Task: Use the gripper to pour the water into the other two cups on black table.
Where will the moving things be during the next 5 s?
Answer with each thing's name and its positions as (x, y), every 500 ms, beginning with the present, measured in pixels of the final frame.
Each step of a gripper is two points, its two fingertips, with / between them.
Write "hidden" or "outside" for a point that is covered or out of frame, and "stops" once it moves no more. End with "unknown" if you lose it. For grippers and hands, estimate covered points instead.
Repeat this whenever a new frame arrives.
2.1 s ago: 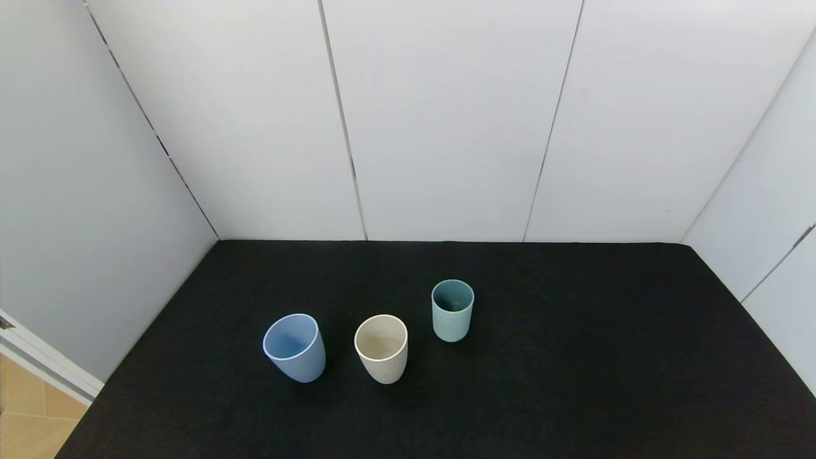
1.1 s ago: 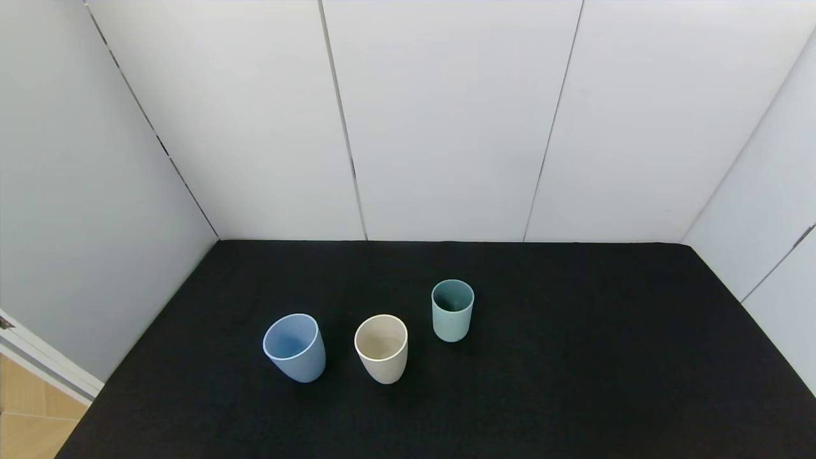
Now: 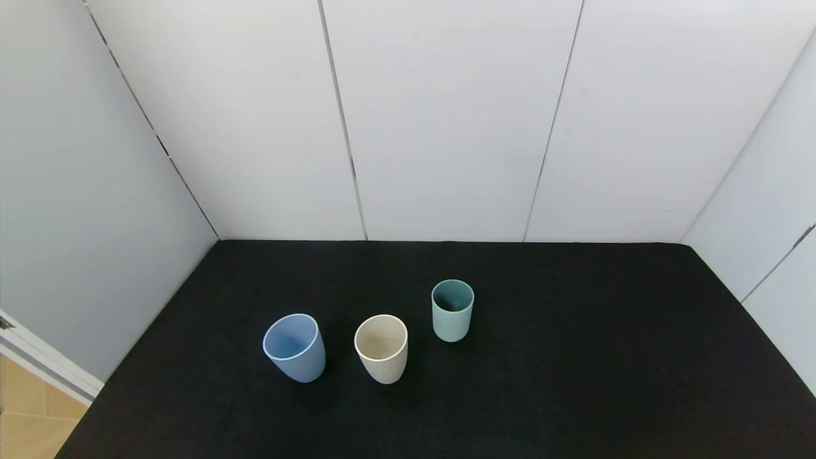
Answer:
robot's left gripper: outside (169, 433)/outside (250, 402)/outside (308, 394)/(354, 449) (336, 386)/(382, 432) (342, 372)/(388, 410) (350, 358)/(396, 392) (356, 347)/(402, 380) (359, 342)/(404, 373) (366, 347)/(398, 368) (366, 342)/(398, 364)

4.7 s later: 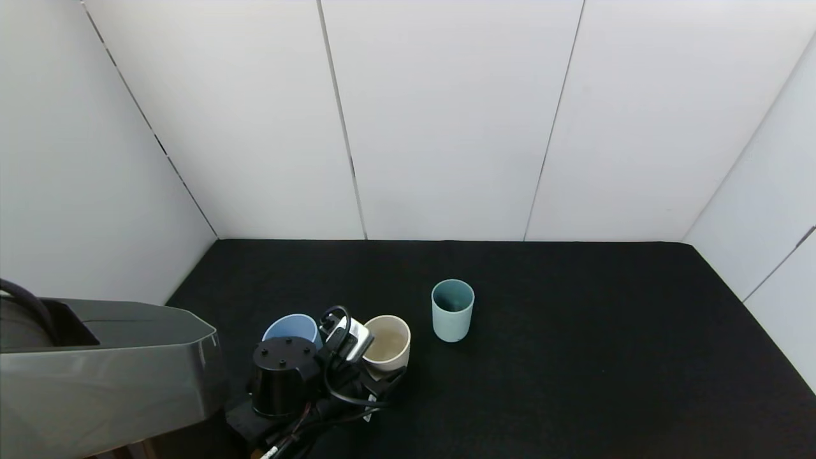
cream cup: (384, 349) (385, 342) (389, 302) (393, 268) (395, 263) (401, 263) (408, 261) (415, 264) (421, 272) (423, 277) (423, 278)
robot's left gripper: (366, 346)/(397, 368) (366, 341)/(397, 363) (366, 296)/(397, 320) (370, 259)/(398, 287) (370, 248)/(394, 280) (383, 245)/(401, 281) (386, 246)/(400, 283) (395, 245)/(407, 283) (402, 253)/(411, 291) (403, 258)/(409, 296) (400, 251)/(405, 290)

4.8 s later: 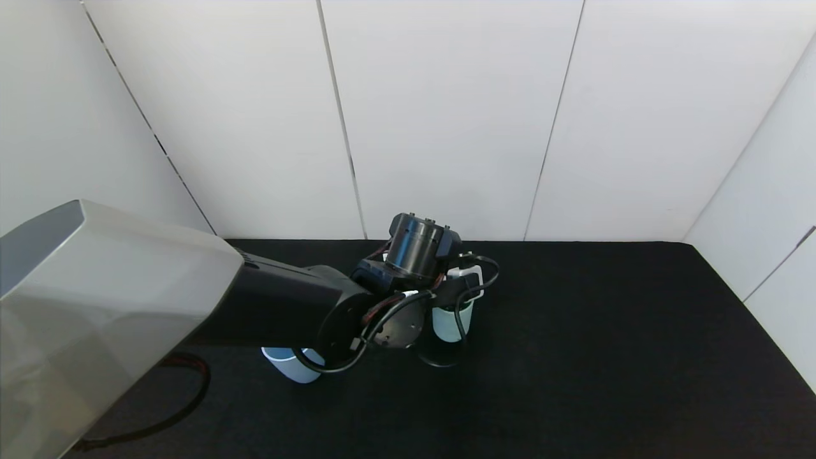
cream cup: (423, 278) hidden hidden hidden (390, 253) (339, 237) (281, 257) (223, 276) (198, 296) (220, 317) (225, 323)
robot's left gripper: (401, 256)/(407, 294) (402, 248)/(406, 286) (404, 246)/(410, 284) (397, 252)/(412, 288) (366, 246)/(389, 280) (307, 222)/(338, 253) (209, 230)/(245, 262) (154, 264)/(185, 305) (172, 283)/(192, 330) (198, 296)/(209, 346) (204, 300)/(210, 350)

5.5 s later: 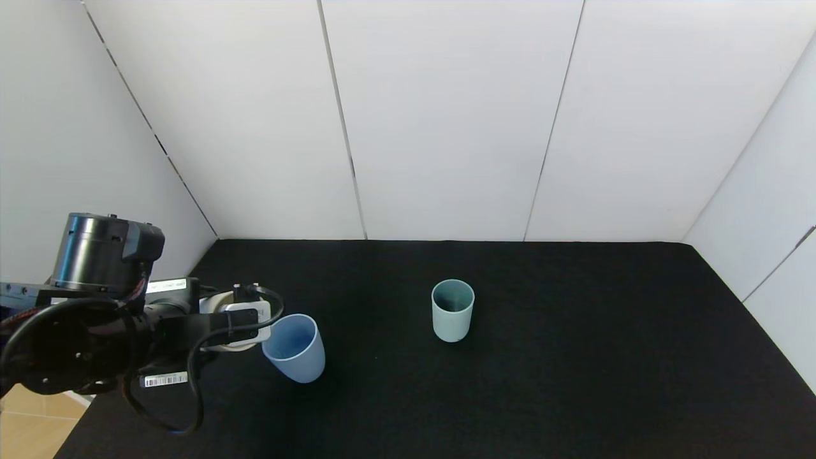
cream cup: (226, 323) (235, 315) (243, 312) (245, 302) (247, 292) (280, 289) (335, 291) (377, 309) (394, 314) (396, 319) (387, 326)
robot's left gripper: (207, 298)/(209, 346) (214, 290)/(213, 337) (220, 288)/(217, 335) (225, 289)/(224, 336) (224, 278)/(229, 325) (242, 251)/(257, 298) (305, 265)/(334, 304) (356, 301)/(389, 332) (373, 311)/(409, 336) (378, 320)/(412, 342) (364, 325)/(397, 344)

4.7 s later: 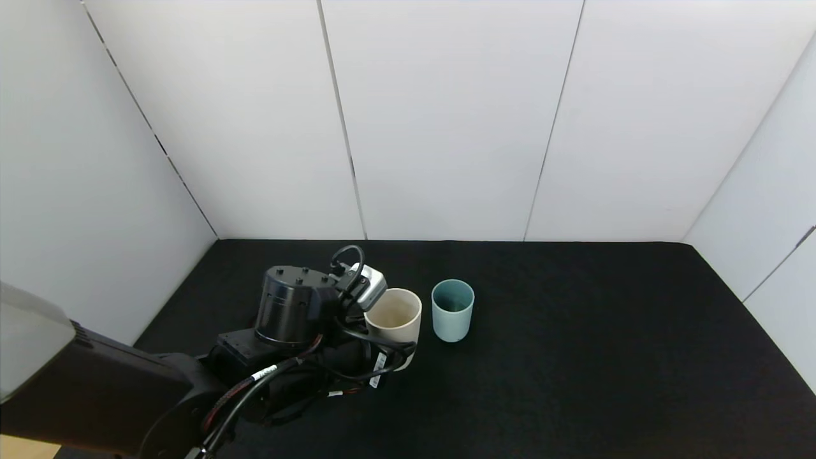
cream cup: (393, 328) (382, 325) (379, 330) (377, 336) (377, 338) (374, 343) stops
robot's left gripper: (371, 323)/(405, 344) (361, 322)/(395, 340) (357, 328)/(390, 345) (357, 332)/(389, 349) (357, 334)/(389, 351) (357, 336)/(390, 354) (353, 330)/(395, 351) (349, 325)/(395, 348) (343, 311)/(392, 335) (331, 300)/(384, 326) (301, 304)/(359, 333)

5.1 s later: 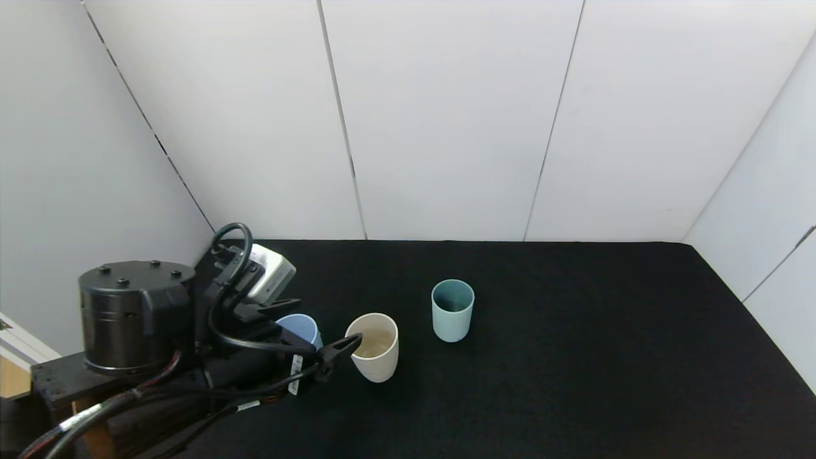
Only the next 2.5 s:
robot's left gripper: (295, 306)/(354, 336) (238, 325)/(305, 362) (179, 358)/(251, 405) (109, 389)/(188, 437) outside outside

